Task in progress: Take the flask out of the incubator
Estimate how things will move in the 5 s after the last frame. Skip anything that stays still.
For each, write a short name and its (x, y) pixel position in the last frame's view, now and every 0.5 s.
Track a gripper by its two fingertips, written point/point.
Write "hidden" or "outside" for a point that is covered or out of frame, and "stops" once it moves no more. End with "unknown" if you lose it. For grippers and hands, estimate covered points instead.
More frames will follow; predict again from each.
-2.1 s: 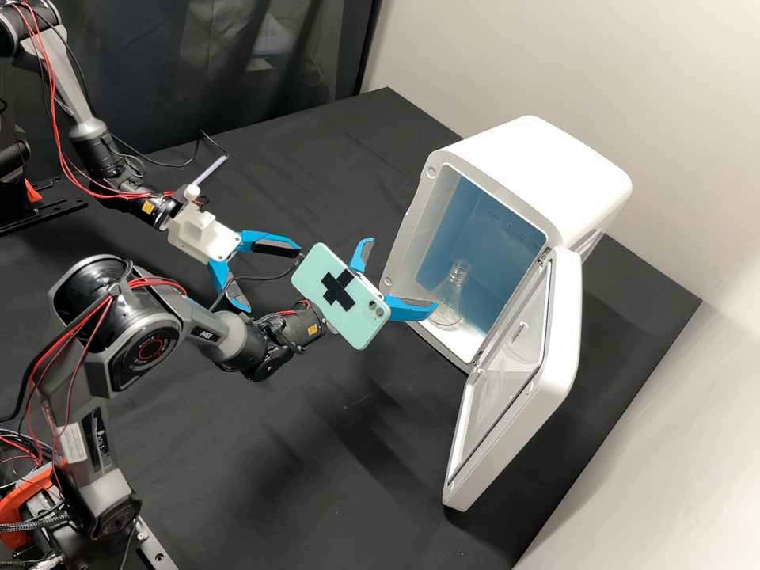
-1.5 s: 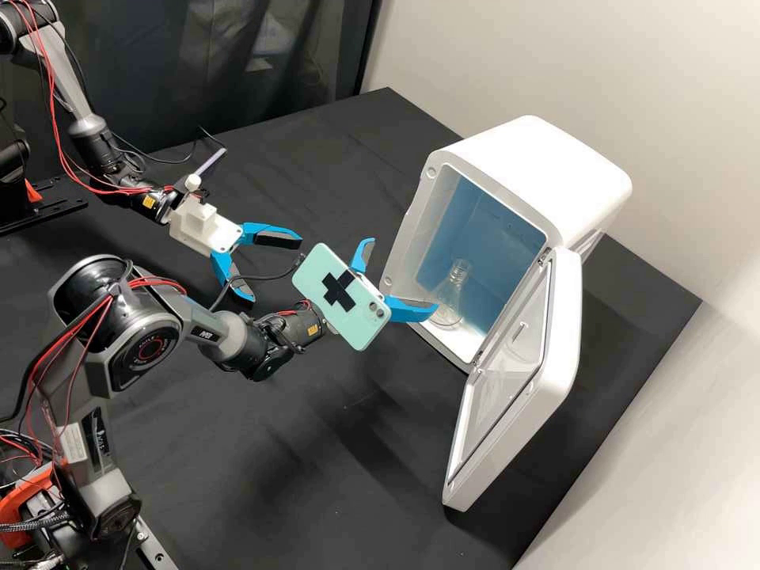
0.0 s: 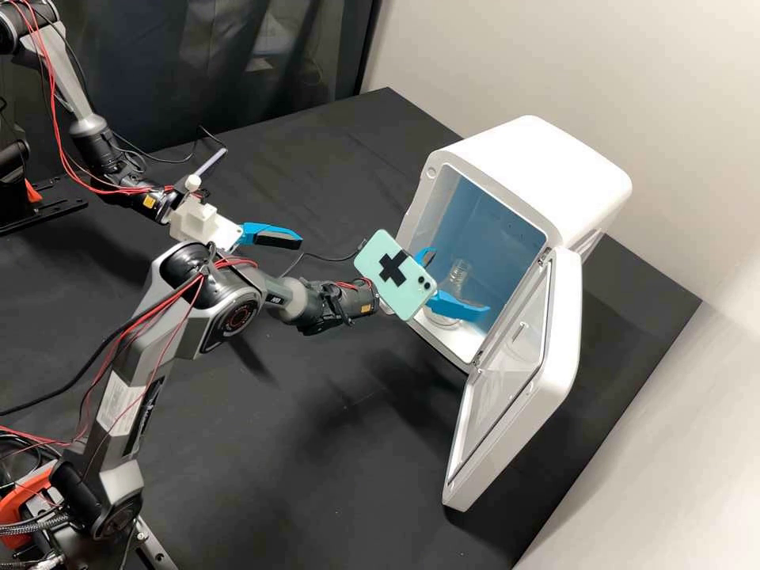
right gripper: (435, 249)/(490, 309) (429, 251)/(485, 303) (436, 255)/(492, 305) (440, 253)/(494, 304) (444, 252)/(497, 302) (444, 251)/(496, 302) (441, 256)/(491, 306) (441, 265)/(489, 314) (443, 265)/(489, 314) (449, 269)/(487, 308) (453, 274)/(485, 304)

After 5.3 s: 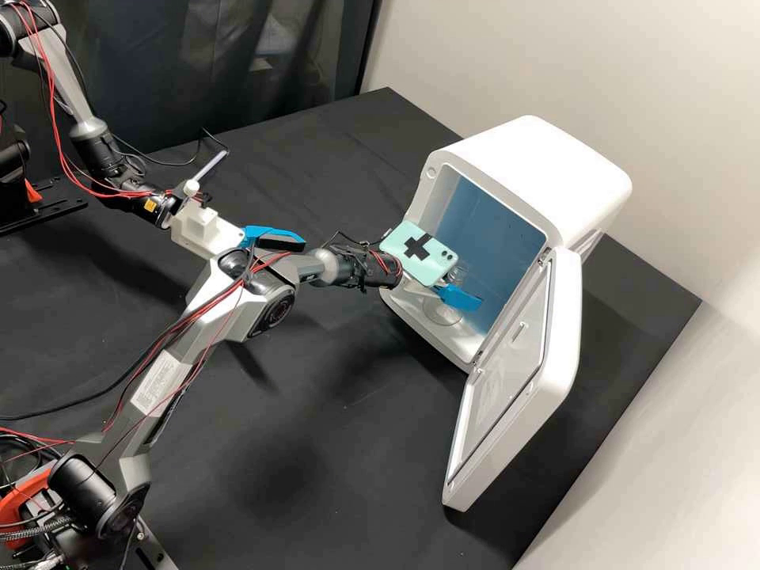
clear glass conical flask: (449, 297) (449, 297) (449, 297) (445, 298) (433, 300) (424, 306) (399, 319) (363, 332) (334, 344) (322, 351) (323, 353)
left gripper: (306, 242)/(256, 304) (306, 242)/(256, 304) (306, 242)/(256, 304) (306, 241)/(258, 303) (309, 239)/(261, 300) (308, 239)/(261, 300) (304, 233)/(259, 297) (302, 228)/(258, 292) (300, 225)/(258, 289) stops
right gripper: (456, 277)/(483, 302) (457, 278)/(482, 300) (458, 279)/(481, 298) (456, 277)/(478, 296) (437, 281)/(460, 302) (432, 281)/(459, 305) (401, 281)/(433, 312) (366, 295)/(397, 324) (336, 308)/(366, 336) (324, 315)/(354, 341) (325, 316)/(355, 342)

